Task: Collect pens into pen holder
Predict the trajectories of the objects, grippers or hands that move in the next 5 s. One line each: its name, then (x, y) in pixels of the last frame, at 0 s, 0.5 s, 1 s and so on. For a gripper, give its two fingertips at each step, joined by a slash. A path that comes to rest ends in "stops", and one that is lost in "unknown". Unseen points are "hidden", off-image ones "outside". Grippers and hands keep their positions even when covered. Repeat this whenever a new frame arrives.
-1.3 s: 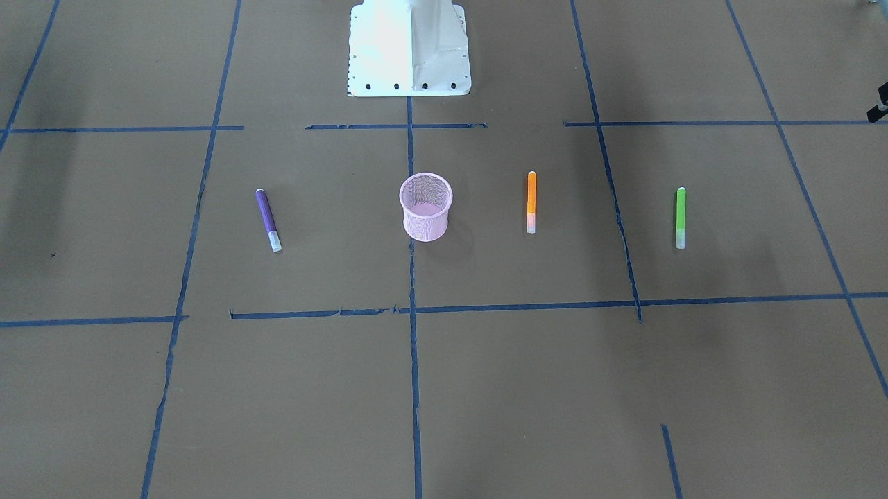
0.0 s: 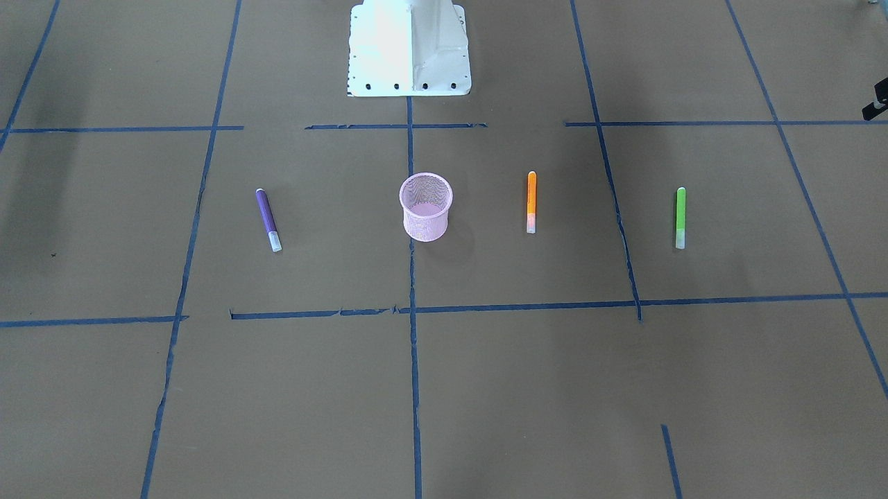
green pen: (680, 218) (680, 218) (680, 218) (680, 218) (680, 218) (680, 218) (680, 218) (681, 219) (630, 205) (575, 194) (520, 192)
robot's left gripper: outside/(867, 116) outside/(861, 117) (844, 156)/(796, 143) (750, 199)/(702, 188) (709, 228)/(666, 216) (698, 227)/(669, 219) (693, 226)/(670, 220) (684, 226)/(676, 223) (650, 224)/(641, 220) (565, 195)/(554, 190) (467, 171)/(457, 167)

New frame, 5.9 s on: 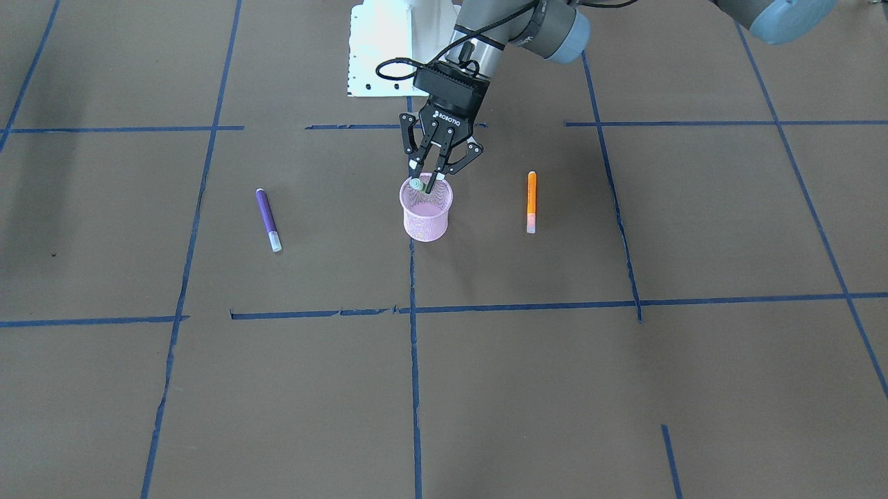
green pen: (422, 189) (425, 202) stops
robot's left gripper: (428, 191)/(415, 185) (445, 192)/(402, 171) (473, 203)/(425, 181) (515, 203)/(468, 181) (520, 200)/(473, 178) (523, 197)/(476, 175) (528, 194)/(480, 172) (529, 192)/(481, 170) (526, 187)/(478, 165) (528, 185)/(480, 162) (548, 188)/(499, 167)
robot's right gripper: outside outside outside outside outside outside outside outside outside outside (43, 214)/(32, 218)

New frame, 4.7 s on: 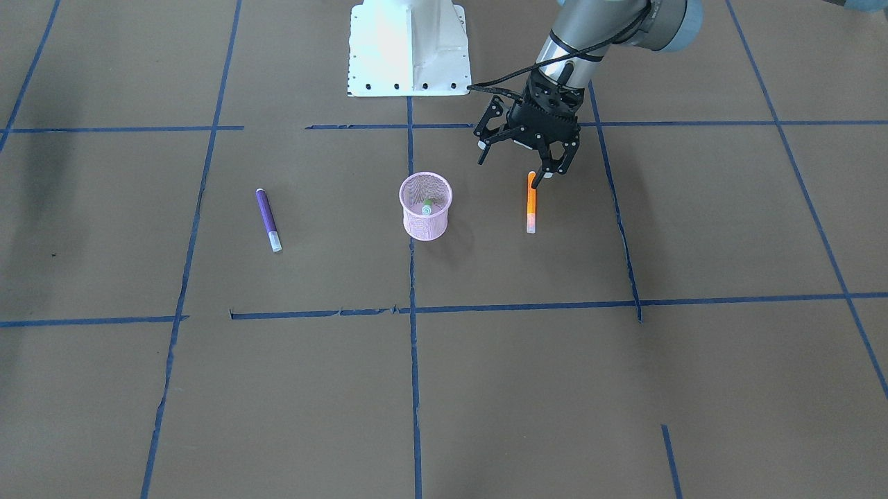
yellow pen: hidden hidden (272, 181) (337, 180) (402, 179) (414, 192) (424, 206) stops
robot's left gripper: (532, 185)/(484, 163) (573, 190)/(525, 169) (611, 195)/(562, 178) (667, 206)/(615, 191) (660, 203)/(609, 187) (604, 200)/(556, 186) (575, 198)/(529, 188) (563, 204)/(524, 197) (552, 215)/(521, 208) (544, 216)/(525, 211) (544, 214)/(525, 210)
robot's right gripper: outside (118, 205)/(107, 209) (306, 183)/(295, 187) (386, 165)/(375, 168) (411, 179)/(399, 181) (417, 178)/(404, 181) (448, 147)/(391, 166) (381, 169)/(326, 188) (281, 180)/(226, 194) (246, 182)/(191, 196) (239, 182)/(184, 196)

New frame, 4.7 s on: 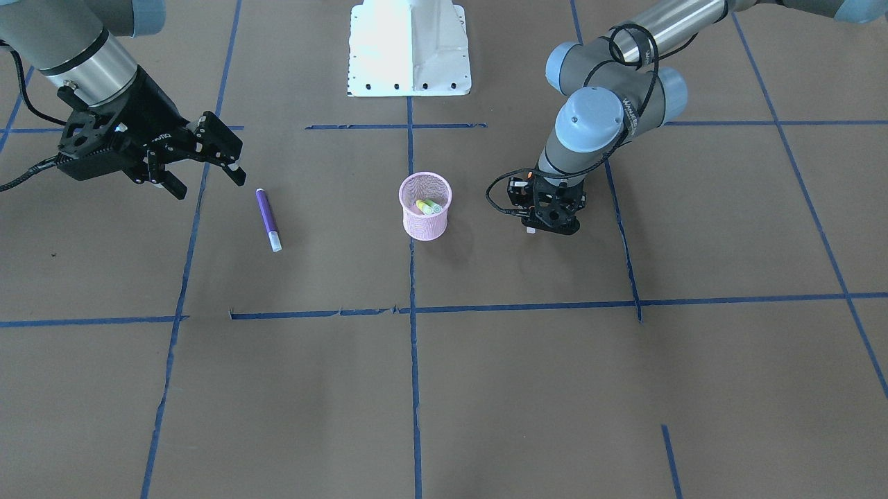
orange pen: (531, 202) (531, 202) (523, 198) (503, 193) (470, 191) (437, 189) (427, 203) stops
robot's left gripper: (544, 215)/(525, 211) (540, 213)/(528, 210) (529, 206)/(521, 204) (503, 201)/(493, 198) (451, 200)/(442, 196) (443, 191)/(433, 187) (443, 197)/(427, 190) (448, 179)/(409, 156) (501, 202)/(460, 180) stops
robot's right gripper: (242, 182)/(187, 196) (236, 183)/(182, 195) (209, 188)/(154, 200) (213, 194)/(161, 202) (230, 188)/(178, 197) (234, 189)/(183, 198) (236, 189)/(184, 198) (261, 201)/(211, 209) (292, 213)/(246, 218) (294, 218)/(250, 224) (285, 222)/(258, 227)

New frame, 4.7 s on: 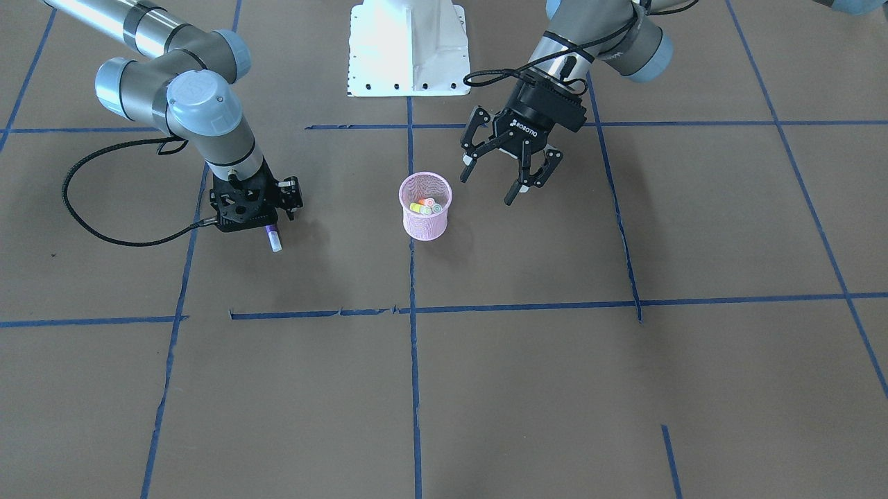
purple pen: (268, 220) (266, 219) (265, 218) (283, 213) (337, 199) (363, 187) (389, 175) (403, 177) (408, 189) (411, 195) (414, 200)
robot's left gripper: (505, 202)/(465, 181) (505, 200)/(464, 179) (504, 196)/(464, 174) (506, 191)/(465, 169) (552, 203)/(512, 183) (599, 216)/(556, 197) (604, 217)/(560, 198) (605, 217)/(560, 198) (605, 215)/(559, 196) (606, 217)/(561, 197) (646, 231)/(599, 216)
robot's right gripper: (293, 219)/(252, 226) (277, 224)/(264, 227) (273, 226)/(264, 228) (283, 214)/(273, 215) (361, 194)/(350, 195) (406, 167)/(396, 169) (410, 171)/(400, 174) (407, 183)/(397, 185) (413, 196)/(403, 197) (425, 192)/(396, 197) (417, 170)/(361, 184)

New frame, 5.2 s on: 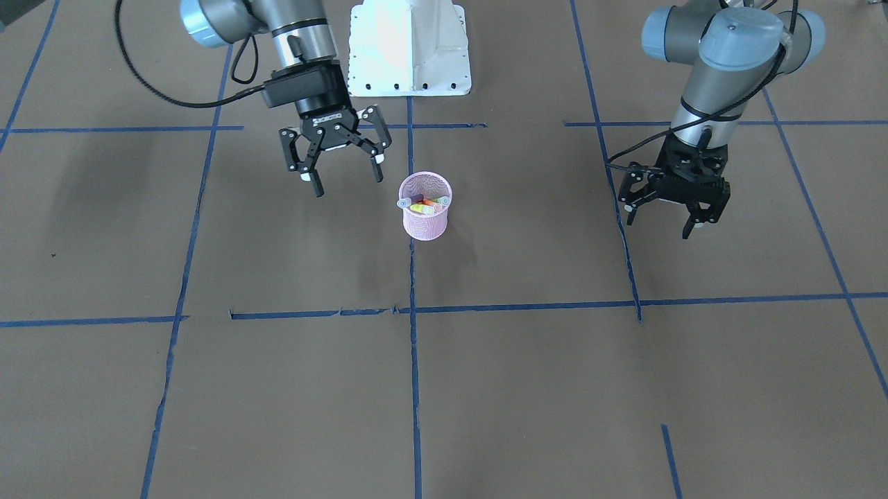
robot's left gripper: (683, 235)/(633, 222) (795, 231)/(733, 219) (886, 197)/(825, 189) outside/(877, 189) outside/(875, 185) outside/(876, 181) outside/(879, 181) outside/(886, 178) outside/(882, 170) outside/(878, 170) outside/(881, 163)
robot's right gripper: (379, 184)/(323, 198) (233, 229)/(173, 241) (22, 265)/outside outside outside outside outside outside outside outside outside

